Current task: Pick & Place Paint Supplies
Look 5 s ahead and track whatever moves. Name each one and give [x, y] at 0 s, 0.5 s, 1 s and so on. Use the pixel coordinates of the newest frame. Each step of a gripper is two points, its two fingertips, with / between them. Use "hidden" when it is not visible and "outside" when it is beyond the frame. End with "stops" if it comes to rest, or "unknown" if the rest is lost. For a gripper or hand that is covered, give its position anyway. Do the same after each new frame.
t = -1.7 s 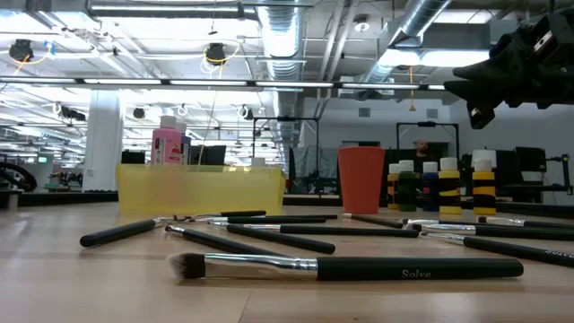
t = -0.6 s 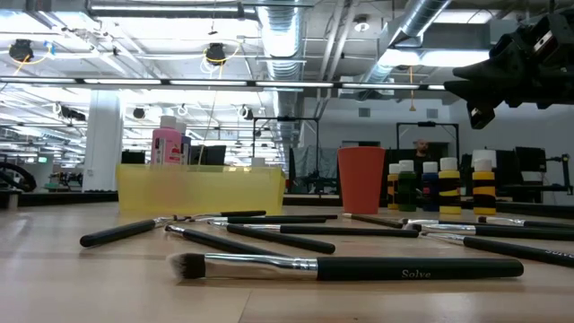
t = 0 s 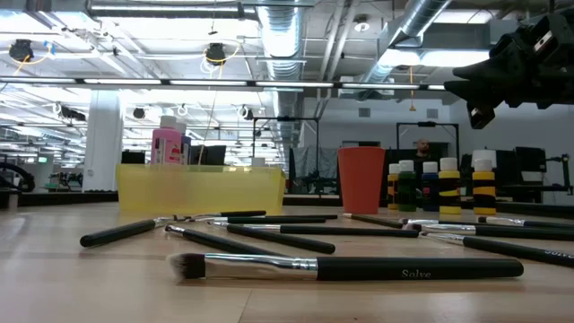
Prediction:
large dark green paint bottle: hidden hidden [144, 89] [144, 114] [147, 131] [147, 141] [147, 150] [146, 155] stops
robot's left gripper: outside outside [144, 55]/[150, 51] [146, 75]/[152, 72] [148, 93]/[155, 90] [155, 103]/[162, 101] [157, 109]/[164, 108] [157, 111]/[165, 109] [154, 116]/[164, 115] [152, 116]/[168, 114] [157, 100]/[173, 95]

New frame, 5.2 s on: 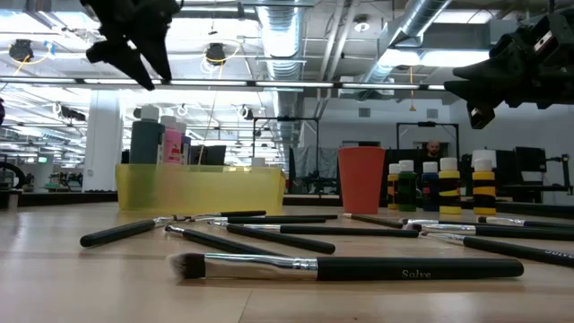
robot's left gripper: [154, 89]/[169, 80] [175, 8]/outside outside outside outside outside outside outside [126, 3]/[126, 3] [132, 50]/[132, 50] [140, 61]/[140, 61]
robot's right gripper: [451, 76]/[444, 87] [451, 76]/[444, 87] [449, 78]/[442, 88] [443, 64]/[439, 80] outside/[455, 17] outside outside/[572, 45] outside outside outside outside

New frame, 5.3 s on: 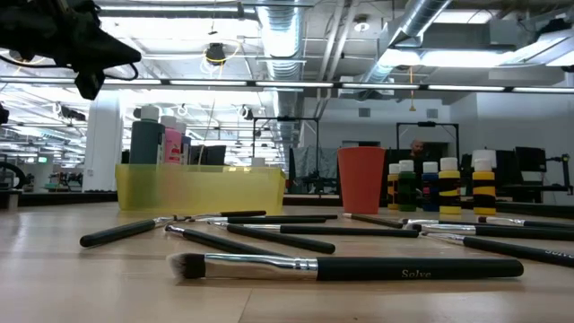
large magenta paint bottle: hidden hidden hidden hidden [371, 88] [284, 100] [243, 132] [241, 158] [243, 161] [244, 164] [238, 165]
robot's right gripper: outside outside outside outside/[556, 18] [402, 42]/[398, 50] [288, 58]/[292, 63] [257, 104]/[262, 107] [253, 128]/[258, 130] [251, 128]/[257, 130] [244, 124]/[251, 126] [236, 99]/[248, 105]

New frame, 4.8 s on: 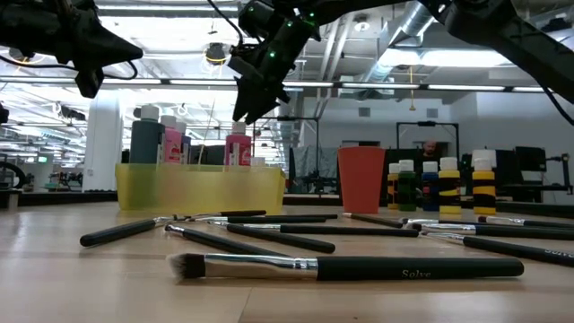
large magenta paint bottle: [238, 165] [238, 165] [238, 165] [238, 165] [238, 165] [234, 165] [231, 165] [225, 165] [224, 165] [218, 165] [210, 165]
robot's right gripper: [235, 119]/[247, 122] [247, 77]/[251, 82] [246, 87]/[246, 87] [255, 135]/[255, 135] [255, 142]/[255, 142] [251, 156]/[251, 156] [243, 164]/[243, 164] [232, 148]/[232, 148] [243, 163]/[243, 163] [234, 150]/[234, 150] [221, 152]/[221, 152]

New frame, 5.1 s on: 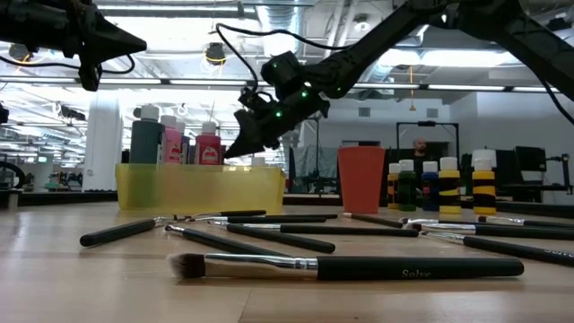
small orange bottle with black stripes: [395, 187] [395, 187] [395, 187] [395, 187] [395, 187] [395, 187] [395, 187] [395, 187] [384, 178] [329, 132] [271, 122]
robot's right gripper: [224, 156]/[224, 156] [213, 170]/[213, 170] [220, 156]/[220, 156] [302, 107]/[303, 107] [359, 148]/[373, 149] [376, 166]/[389, 166] [382, 172]/[394, 172] [391, 173]/[398, 172] [385, 165]/[391, 165] [326, 113]/[331, 115] [273, 100]/[278, 104]

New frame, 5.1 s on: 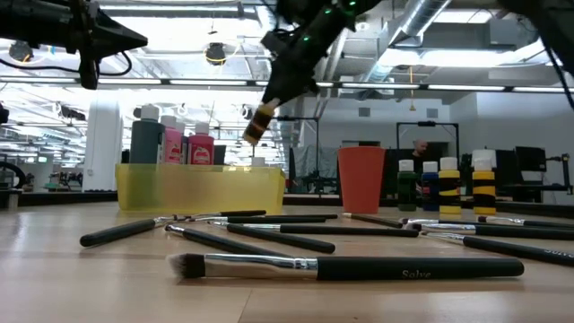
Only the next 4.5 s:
small orange bottle with black stripes: [260, 122] [230, 153] [229, 166] [229, 177] stops
robot's left gripper: [148, 42]/[148, 42] [152, 47]/[152, 47] [153, 46]/[153, 46] [153, 45]/[153, 45] [153, 44]/[153, 44] outside outside outside outside outside
robot's right gripper: [262, 103]/[267, 107] [233, 136]/[238, 138] [234, 158]/[239, 159] [232, 157]/[239, 159] [230, 146]/[239, 149] [271, 41]/[278, 50] outside/[323, 11] outside outside outside

